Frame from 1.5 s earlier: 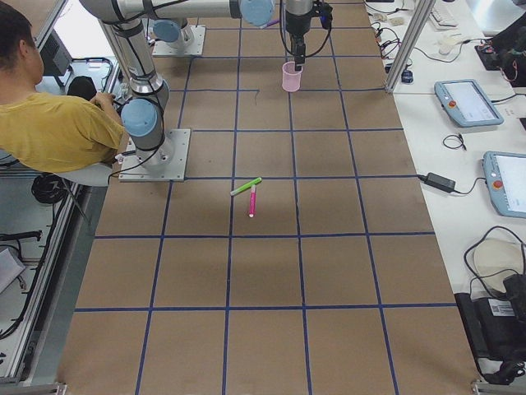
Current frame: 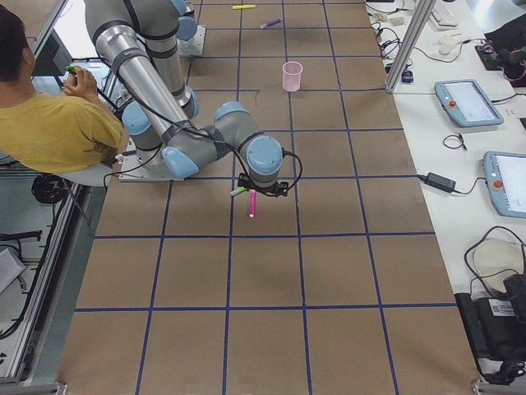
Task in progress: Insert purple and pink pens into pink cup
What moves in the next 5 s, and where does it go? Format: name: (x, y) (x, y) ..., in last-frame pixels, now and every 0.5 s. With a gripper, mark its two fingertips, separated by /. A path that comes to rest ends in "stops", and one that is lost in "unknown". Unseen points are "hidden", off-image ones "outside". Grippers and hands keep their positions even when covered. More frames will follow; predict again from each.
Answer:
pink pen: (252, 201) (252, 201) (252, 201) (252, 201) (252, 201) hidden hidden (285, 98) (287, 86) (289, 67) (291, 63)
robot's left gripper: outside (275, 1)/(284, 8) (274, 7)/(283, 14) (274, 11)/(282, 18) (273, 13)/(281, 20) (272, 14)/(280, 20) (272, 16)/(279, 21) (273, 18)/(278, 22) (275, 19)/(278, 21) (279, 14)/(280, 15) (284, 5)/(285, 6)
robot's right gripper: (250, 188)/(276, 194) (251, 205)/(274, 205) (244, 206)/(265, 207) (243, 205)/(262, 204) (248, 205)/(257, 205) (253, 206)/(258, 206) (266, 191)/(271, 192) (280, 129)/(285, 129) (285, 81)/(290, 81) (284, 60)/(288, 59) (290, 59)/(293, 59)

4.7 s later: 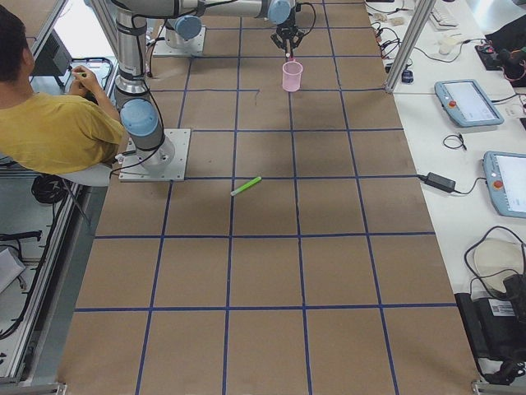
pink pen: (290, 60) (291, 65) (292, 70) stops
purple pen: hidden hidden hidden hidden (288, 12) (296, 22) (306, 40) (300, 54) (297, 59) (294, 69) (293, 72)
robot's left gripper: (280, 10)/(282, 12) (285, 2)/(287, 4) outside outside outside (307, 15)/(308, 17) (312, 34)/(313, 36) (306, 45)/(307, 47) (303, 50)/(304, 52) (301, 51)/(304, 56) (304, 36)/(312, 45)
robot's right gripper: (288, 58)/(292, 58) (289, 62)/(293, 62) (283, 65)/(287, 65) (288, 62)/(306, 62) (295, 61)/(313, 68) (285, 63)/(297, 76) (286, 53)/(288, 69) stops

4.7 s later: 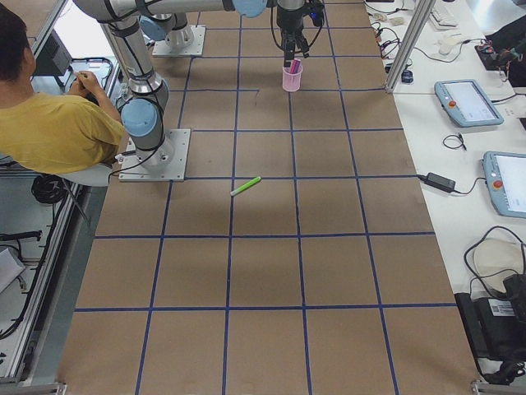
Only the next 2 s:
robot's left gripper: (301, 47)/(307, 56) (305, 27)/(312, 37) outside/(297, 3) outside outside

